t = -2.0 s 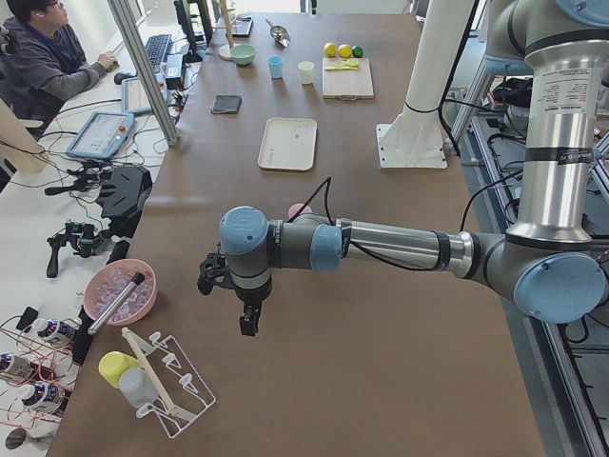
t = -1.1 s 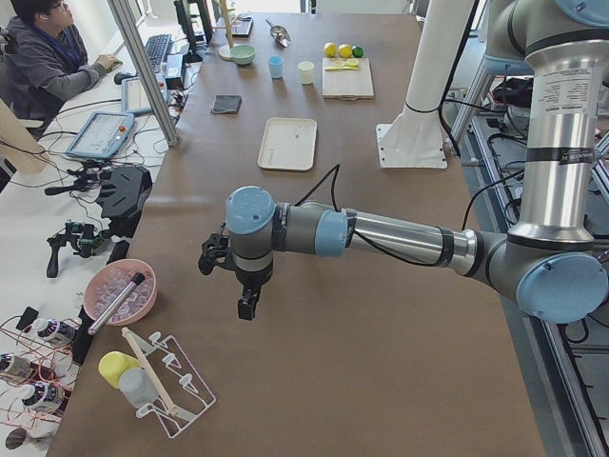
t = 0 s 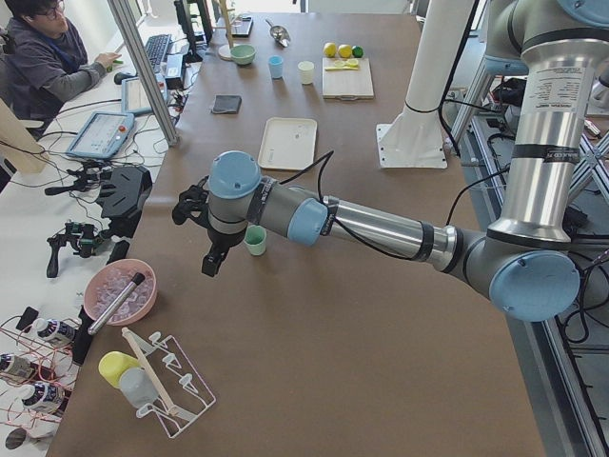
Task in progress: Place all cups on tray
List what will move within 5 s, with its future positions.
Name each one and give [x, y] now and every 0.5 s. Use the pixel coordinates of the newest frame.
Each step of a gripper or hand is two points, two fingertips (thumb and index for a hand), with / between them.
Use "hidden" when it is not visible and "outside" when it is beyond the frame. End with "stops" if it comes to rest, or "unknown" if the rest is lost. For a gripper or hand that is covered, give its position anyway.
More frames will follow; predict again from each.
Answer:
green cup: [255, 240] [255, 240] [255, 240] [255, 240] [255, 240] [255, 240] [260, 210] [265, 178] [269, 149] stops
person's hand: [112, 54]/[123, 55] [94, 40]/[101, 38] [76, 27]/[79, 21] [65, 19]/[67, 11] [64, 19]/[66, 11] [63, 18]/[65, 10] [58, 19]/[58, 11] [53, 20]/[52, 12] [49, 21]/[46, 14] [50, 24]/[47, 17] [51, 27]/[49, 20]
robot's left gripper: [214, 271]/[232, 241] [220, 264]/[235, 235] [238, 257]/[248, 230] [241, 258]/[249, 233] [245, 255]/[252, 237] [250, 241]/[250, 241] [248, 199]/[248, 199] [262, 161]/[262, 160] [268, 153]/[268, 153] [267, 155]/[267, 154] [261, 153]/[264, 144]
robot's right gripper: [294, 5]/outside [293, 13]/[289, 7] [287, 31]/[286, 23] [287, 40]/[286, 32] [287, 41]/[286, 32] [287, 41]/[286, 32] [287, 42]/[286, 34] stops

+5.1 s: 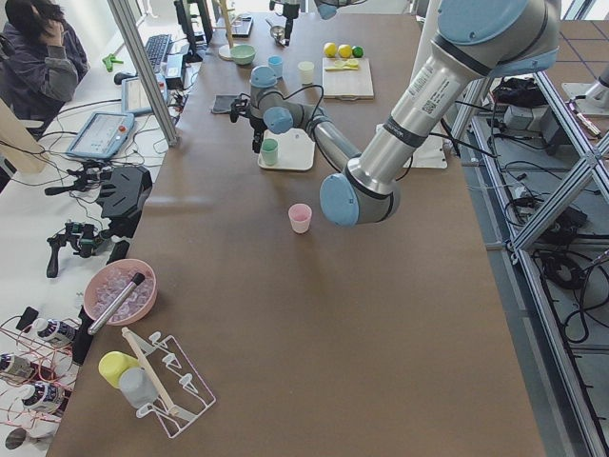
cream cup: [305, 72] [305, 72] [305, 72] [305, 72] [305, 86] [305, 102] [306, 112] [307, 119] stops
robot's left gripper: [258, 153]/[261, 142] [234, 167]/[242, 147] [231, 169]/[239, 150] [228, 170]/[236, 151] [214, 189]/[225, 169] [209, 200]/[222, 179] [209, 200]/[222, 180] [210, 201]/[222, 180] [212, 201]/[224, 180] [235, 206]/[244, 185] [276, 226]/[282, 204]
robot's right gripper: [287, 46]/[288, 39] [298, 64]/[300, 55] [306, 68]/[307, 61] [305, 67]/[305, 67] [297, 74]/[297, 74] [303, 95]/[303, 95] [309, 107]/[309, 107] [305, 112]/[307, 108] [300, 110]/[302, 105] [283, 88]/[287, 79] [272, 48]/[273, 38]

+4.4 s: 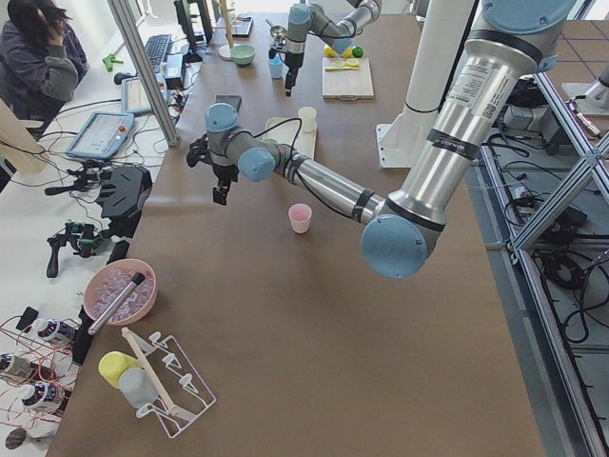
pink cup: [300, 218] [300, 218] [300, 218] [297, 208] [295, 189] [297, 174] [299, 160] [300, 152] stops
robot's left gripper: [224, 204]/[235, 183] [267, 220]/[273, 198] [293, 237]/[299, 215] [298, 230]/[300, 222] [292, 184]/[292, 183] [299, 156]/[300, 155] [297, 155]/[297, 154] [286, 152]/[289, 136] [260, 164]/[267, 144] [257, 168]/[265, 148] [252, 175]/[260, 155]
robot's right gripper: [288, 96]/[292, 87] [273, 59]/[274, 49] [276, 30]/[275, 21] [279, 30]/[278, 21] [281, 36]/[279, 27] [280, 39]/[278, 30] [279, 39]/[277, 30] [276, 45]/[277, 37] [279, 60]/[279, 52] [279, 62]/[279, 61] [271, 69]/[271, 69]

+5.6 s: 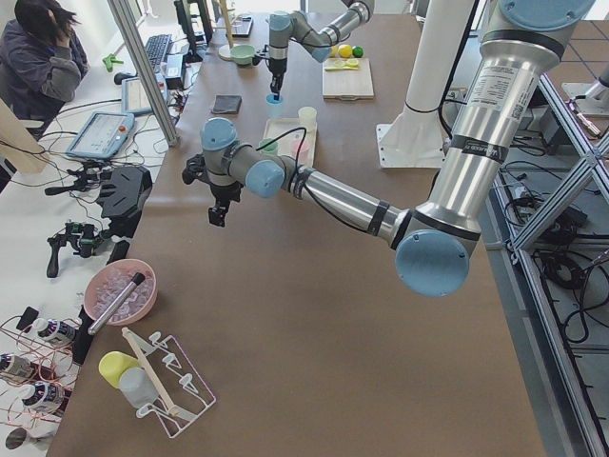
blue cup: [274, 106] [276, 117] stops
person's hand: [61, 31]/[58, 25] [61, 31]/[58, 25] [62, 31]/[60, 24] [63, 31]/[63, 24] [63, 30]/[66, 25] [62, 29]/[69, 26] stops
robot's left gripper: [222, 224]/[236, 202] [219, 237]/[234, 214] [219, 251]/[234, 226] [226, 292]/[240, 262] [250, 323]/[263, 289] [264, 337]/[275, 302] [267, 340]/[277, 304] stops
robot's right gripper: [276, 100]/[276, 100] [276, 112]/[279, 108] [268, 98]/[273, 88] [266, 59]/[266, 49] [277, 26]/[274, 16] [296, 10]/[294, 1] [303, 1]/outside stops

